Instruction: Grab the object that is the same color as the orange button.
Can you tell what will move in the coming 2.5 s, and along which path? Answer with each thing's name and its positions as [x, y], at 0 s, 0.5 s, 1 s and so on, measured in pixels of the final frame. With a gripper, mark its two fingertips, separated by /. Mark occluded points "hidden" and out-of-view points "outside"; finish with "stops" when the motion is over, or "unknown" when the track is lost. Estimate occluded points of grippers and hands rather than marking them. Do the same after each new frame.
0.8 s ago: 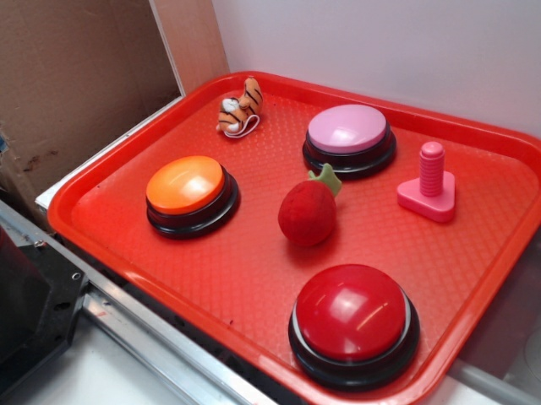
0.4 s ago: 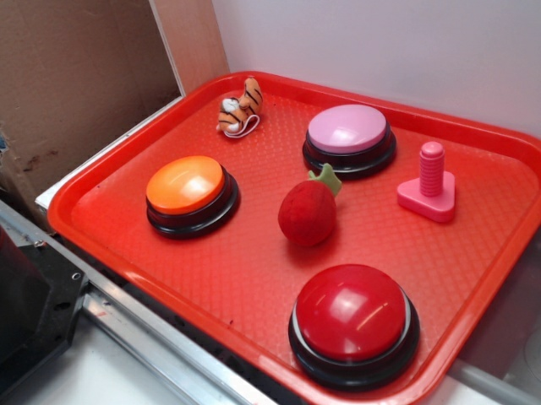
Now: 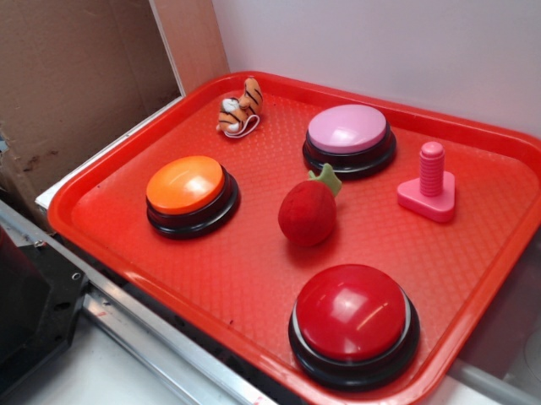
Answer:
robot's right gripper: outside outside [210, 44]/[246, 63] [206, 84]/[239, 103] [223, 110]/[253, 129] [225, 127]/[244, 140]

